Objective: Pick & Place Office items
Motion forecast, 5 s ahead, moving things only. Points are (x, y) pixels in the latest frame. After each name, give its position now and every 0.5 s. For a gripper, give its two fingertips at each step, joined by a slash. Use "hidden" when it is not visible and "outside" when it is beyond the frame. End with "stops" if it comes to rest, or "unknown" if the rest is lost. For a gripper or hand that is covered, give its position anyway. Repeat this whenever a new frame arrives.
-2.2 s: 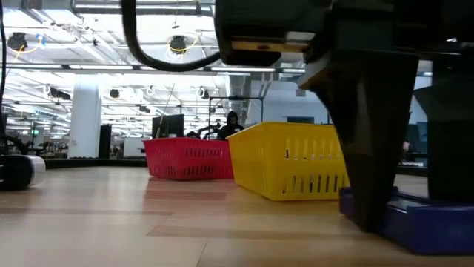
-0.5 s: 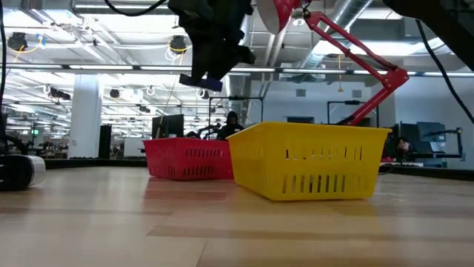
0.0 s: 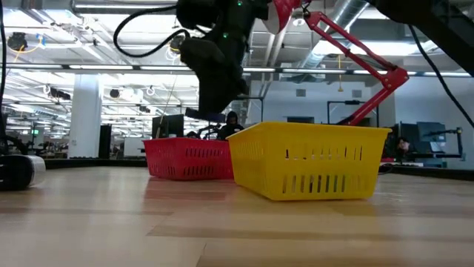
dark blue flat case: (205, 116) (204, 126) (202, 149) (201, 153) stops
black and white charger: (19, 172) (19, 172) (19, 172) (19, 172) (19, 172) (19, 172) (19, 172) (19, 172) (19, 172) (19, 172) (21, 160)
robot's left gripper: outside outside outside outside outside (106, 54)/outside (23, 122)/outside (94, 141)/(25, 147) (71, 148)/outside (69, 174)/outside (11, 181)/outside
robot's right gripper: (204, 114)/(211, 117) (203, 125)/(209, 129) (200, 97)/(209, 105) outside outside outside outside outside outside stops

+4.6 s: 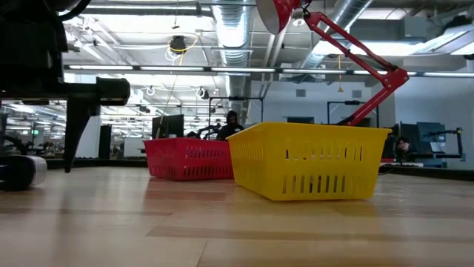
black and white charger: (19, 172) (21, 157) (132, 77) (240, 62) (266, 98) (284, 155) (292, 178) stops
robot's left gripper: (66, 174)/outside (11, 181)/outside (152, 76)/(136, 74) (260, 66)/(257, 62) (262, 125)/(262, 123) (265, 124)/(268, 119) (213, 69)/(209, 49) (79, 26)/outside outside outside outside

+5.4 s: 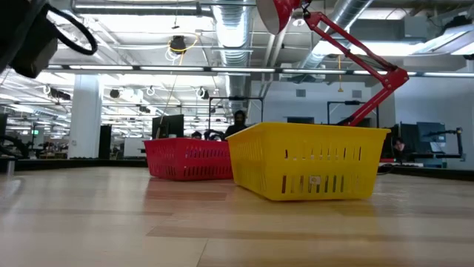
white and black adapter: hidden (22, 50) (177, 20) (243, 65) (266, 112) (274, 133) (283, 149) stops
robot's left gripper: outside outside (206, 22)/(213, 0) (262, 68)/(271, 54) (271, 130)/(282, 119) (272, 133)/(286, 116) (268, 130)/(285, 106) (198, 28)/outside (87, 22)/outside outside outside

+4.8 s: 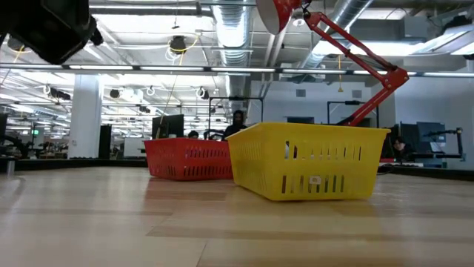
pink and white USB charger: hidden hidden hidden hidden (158, 39) (241, 43) (274, 85) (297, 131) (302, 141) stops
robot's left gripper: outside outside outside outside (183, 45)/(196, 25) (261, 37)/(272, 17) (292, 106)/(304, 88) (297, 125)/(318, 94) (301, 41)/outside outside outside

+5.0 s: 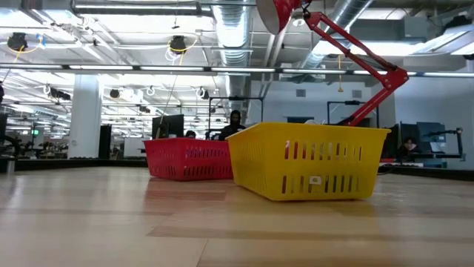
robot's left gripper: outside outside (147, 22)/(147, 22) (135, 31)/(135, 31) (128, 52)/(128, 52) (122, 79)/(122, 79) (124, 72)/(124, 72) (124, 69)/(124, 69) (119, 40)/(119, 40) (115, 22)/(114, 21) (115, 23)/(115, 22)
robot's right gripper: outside outside outside (386, 12)/(386, 12) (379, 35)/(379, 35) (377, 53)/(377, 53) stops

